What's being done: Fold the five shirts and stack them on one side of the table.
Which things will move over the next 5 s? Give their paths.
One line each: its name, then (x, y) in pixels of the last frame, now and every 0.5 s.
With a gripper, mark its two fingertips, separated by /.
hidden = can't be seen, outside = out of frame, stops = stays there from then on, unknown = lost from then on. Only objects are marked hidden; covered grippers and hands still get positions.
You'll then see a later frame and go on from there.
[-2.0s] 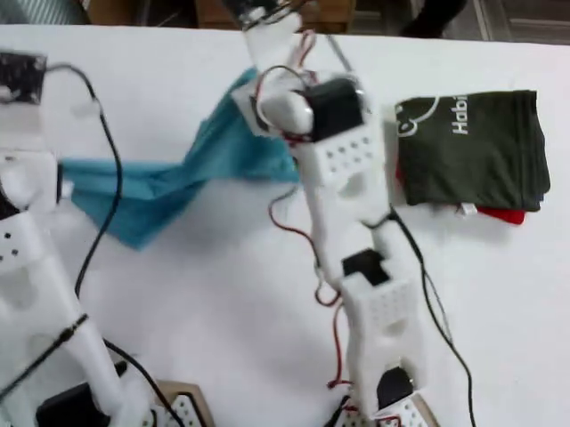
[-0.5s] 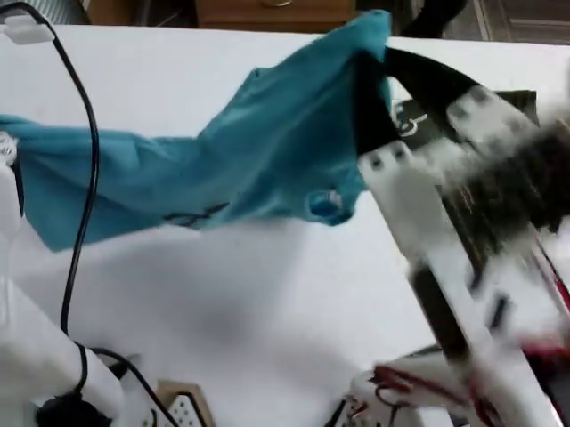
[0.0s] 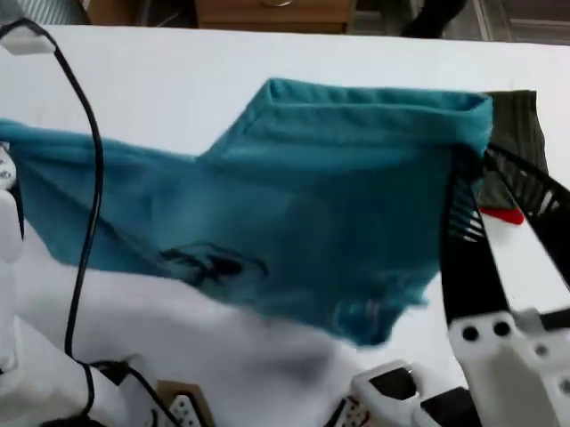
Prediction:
teal t-shirt: (276, 205) (138, 285) (140, 285) (141, 285) (141, 284) (157, 271) (217, 233) (233, 222) stops
left gripper: (5, 141)/(0, 133) (9, 171)/(2, 165) (9, 174)/(2, 168) (9, 176)/(2, 171) (9, 176)/(2, 171) (17, 183)/(10, 177) (60, 219)/(56, 212) (109, 259)/(104, 252) (119, 272)/(114, 265) stops
right gripper: (463, 148)/(484, 148) (463, 174)/(474, 148) (333, 239)/(349, 216) (228, 294)/(248, 274) (224, 303)/(241, 285) (247, 264)/(254, 258) (326, 176)/(333, 170) (332, 145)/(343, 138) (298, 154)/(318, 141) (270, 198)/(289, 184) (268, 209)/(282, 198)

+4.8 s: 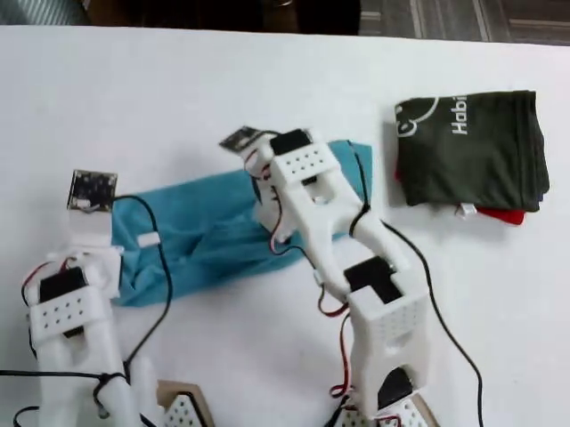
teal t-shirt: (237, 222) (237, 222) (235, 219) (241, 212) (247, 210) (248, 210) (249, 207) (249, 180) (240, 181) (251, 207) (254, 215)
left gripper: (119, 272)/(114, 265) (119, 272)/(114, 265) (116, 261)/(110, 254) (117, 240)/(112, 233) (123, 232)/(117, 225) (125, 233)/(119, 226) (125, 233)/(119, 226) (110, 210)/(105, 203) (91, 189)/(86, 182) (111, 221)/(106, 213) (118, 230)/(112, 222)
right gripper: (265, 210)/(285, 196) (271, 208)/(278, 201) (286, 185)/(293, 179) (295, 177)/(305, 171) (295, 185)/(309, 176) (298, 184)/(310, 176) (309, 172)/(317, 166) (336, 131)/(344, 125) (346, 135)/(357, 128) (305, 214)/(314, 209) (292, 240)/(310, 228)

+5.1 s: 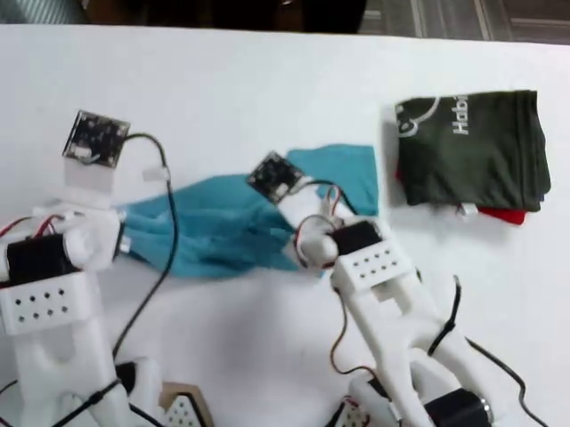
teal t-shirt: (254, 215) (254, 216) (254, 216) (254, 216) (248, 211) (243, 205) (250, 183) (266, 188) (281, 236) (293, 278) (284, 243)
left gripper: (118, 230)/(112, 222) (118, 229)/(113, 222) (119, 228)/(113, 221) (119, 228)/(114, 221) (110, 214)/(104, 207) (100, 201)/(95, 194) (75, 175)/(67, 169) (38, 174)/(28, 170) (28, 197)/(16, 193) (35, 211)/(21, 206) (51, 178)/(37, 173)
right gripper: (292, 242)/(312, 228) (292, 258)/(308, 246) (291, 274)/(305, 263) (290, 290)/(301, 281) (325, 250)/(336, 243) (360, 210)/(371, 204) (415, 129)/(432, 117) (492, 85)/(513, 68) (542, 159)/(556, 147) (556, 241)/(566, 234) (503, 148)/(526, 137)

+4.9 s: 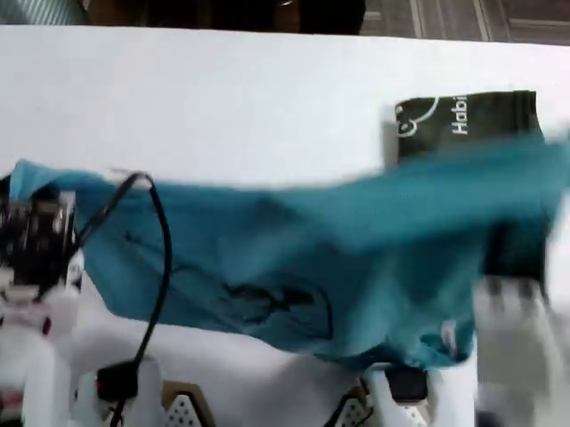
teal t-shirt: (289, 254) (263, 202) (265, 212) (267, 222) (269, 231) (269, 234) (270, 237) stops
left gripper: (39, 187)/(25, 181) (96, 142)/(87, 137) (118, 162)/(110, 157) (139, 183)/(132, 176) (160, 203)/(155, 196) (160, 215)/(155, 209) (160, 228)/(155, 222) (160, 237)/(155, 231) (155, 240)/(146, 231) (126, 237)/(112, 221) (135, 201)/(119, 187)
right gripper: (531, 173)/(556, 160) (394, 50)/(408, 43) (382, 101)/(394, 95) (370, 153)/(381, 148) (358, 205)/(367, 201) (365, 230)/(373, 226) (371, 255)/(379, 251) (373, 276)/(381, 273) (363, 294)/(375, 290) (363, 290)/(387, 281) (372, 242)/(399, 231)

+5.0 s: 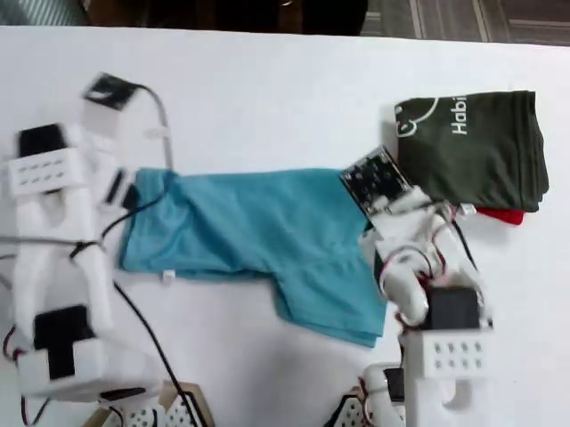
teal t-shirt: (270, 240) (270, 240) (267, 238) (265, 238) (264, 237) (257, 231) stops
left gripper: (135, 201)/(119, 187) (160, 189)/(144, 181) (123, 189)/(110, 181) (125, 165)/(105, 158) (144, 180)/(130, 176) (128, 174)/(114, 170) (117, 170)/(100, 165) (139, 215)/(124, 208) (133, 233)/(123, 227) (130, 240)/(123, 235) (130, 240)/(123, 235)
right gripper: (372, 242)/(399, 231) (344, 203)/(370, 194) (367, 197)/(385, 192) (353, 185)/(374, 180) (351, 201)/(367, 196) (349, 185)/(366, 180) (356, 185)/(374, 180) (354, 249)/(373, 244) (350, 277)/(366, 272) (350, 286)/(366, 280) (339, 297)/(357, 286)

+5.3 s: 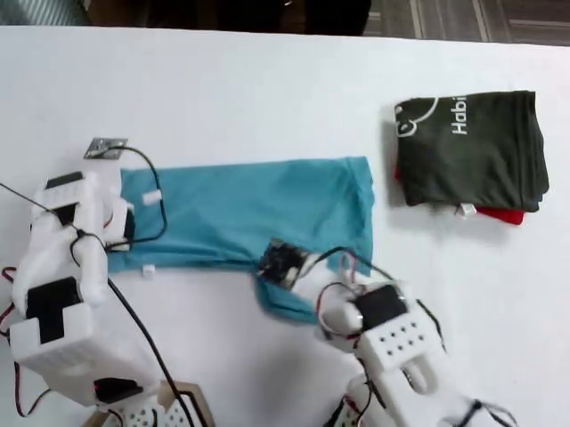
teal t-shirt: (255, 230) (255, 230) (255, 230) (255, 231) (247, 221) (245, 215) (243, 210) stops
right gripper: (315, 315)/(337, 299) (305, 324)/(326, 308) (308, 311)/(319, 302) (312, 302)/(319, 296) (315, 222)/(322, 217) (327, 194)/(338, 186) (338, 166)/(353, 156) (320, 216)/(338, 205) (300, 211)/(315, 202) (296, 202)/(309, 194) (314, 207)/(326, 199)

